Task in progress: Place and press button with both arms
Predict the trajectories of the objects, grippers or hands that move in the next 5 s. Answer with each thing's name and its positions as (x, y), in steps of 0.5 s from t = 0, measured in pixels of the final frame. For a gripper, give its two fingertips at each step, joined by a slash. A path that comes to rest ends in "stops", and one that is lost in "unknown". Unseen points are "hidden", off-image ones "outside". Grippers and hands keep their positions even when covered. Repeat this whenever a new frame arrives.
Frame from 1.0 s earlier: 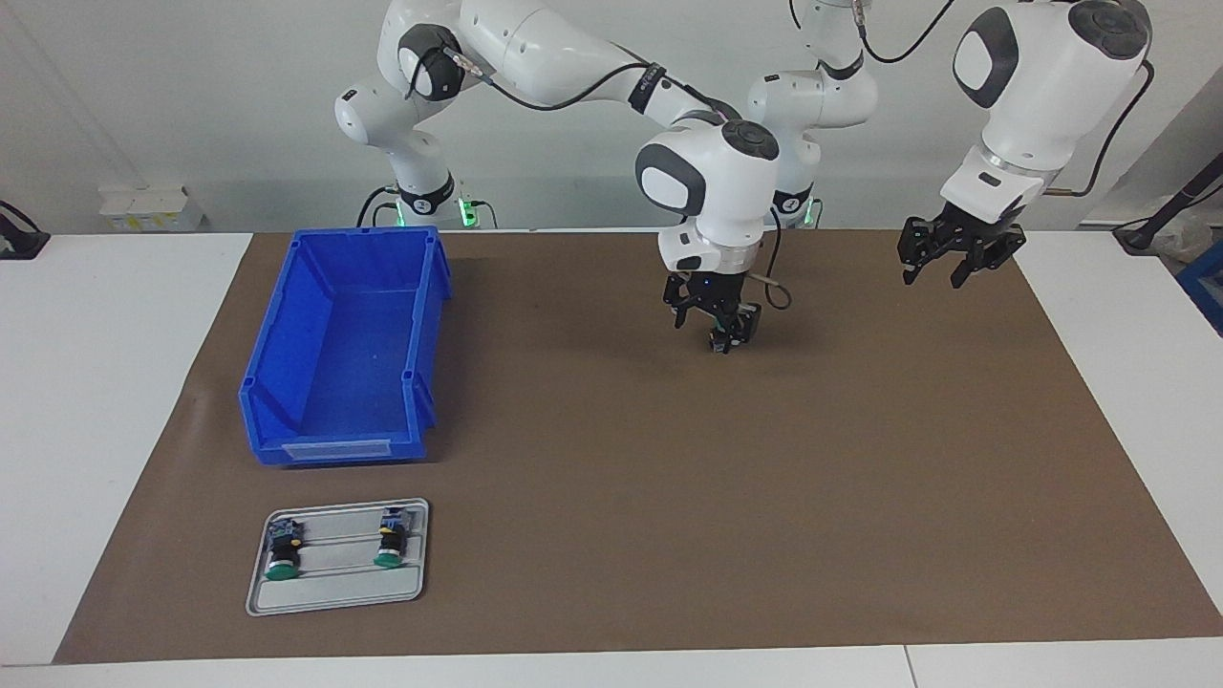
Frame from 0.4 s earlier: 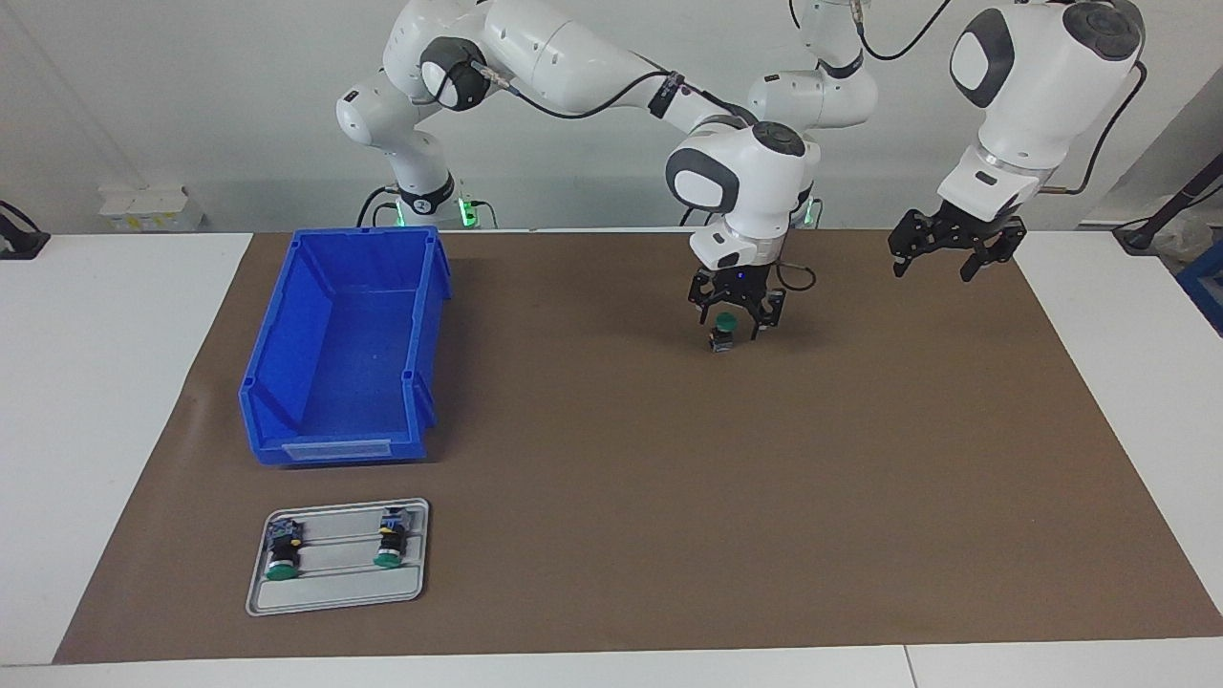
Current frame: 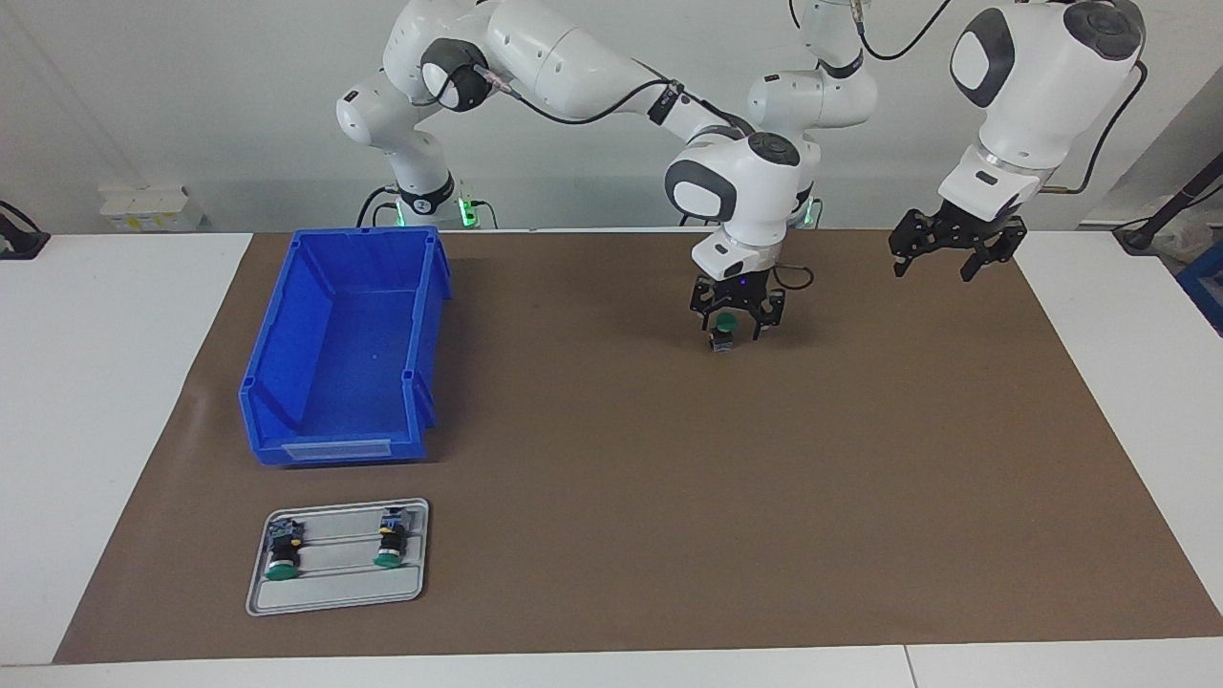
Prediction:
green push button: (722, 333) (722, 333) (723, 333) (716, 334) (683, 338) (589, 335) (457, 340) (382, 376) (338, 404) (343, 413) (343, 417)
robot's right gripper: (705, 329)/(752, 338) (700, 328)/(745, 333) (705, 325)/(746, 329) (715, 329)/(737, 331) (676, 332)/(700, 336) (577, 324)/(600, 332) (444, 326)/(466, 338) (340, 357)/(365, 365) (326, 398)/(348, 407) (331, 405)/(354, 411) (331, 413)/(353, 418)

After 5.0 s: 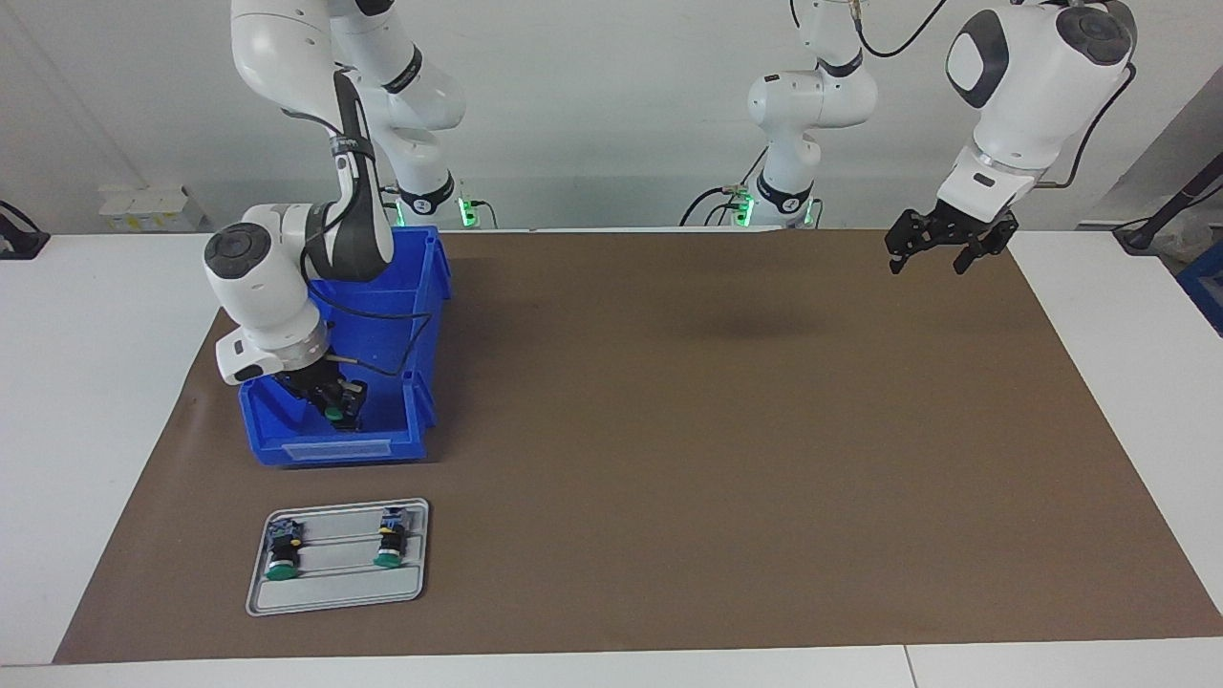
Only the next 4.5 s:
robot's right gripper: (330, 412)/(353, 418) (319, 410)/(362, 421) (299, 374)/(358, 382) (306, 320)/(375, 323) (319, 277)/(392, 278) (311, 271)/(384, 274) (310, 271)/(383, 273) (294, 259)/(366, 264) stops

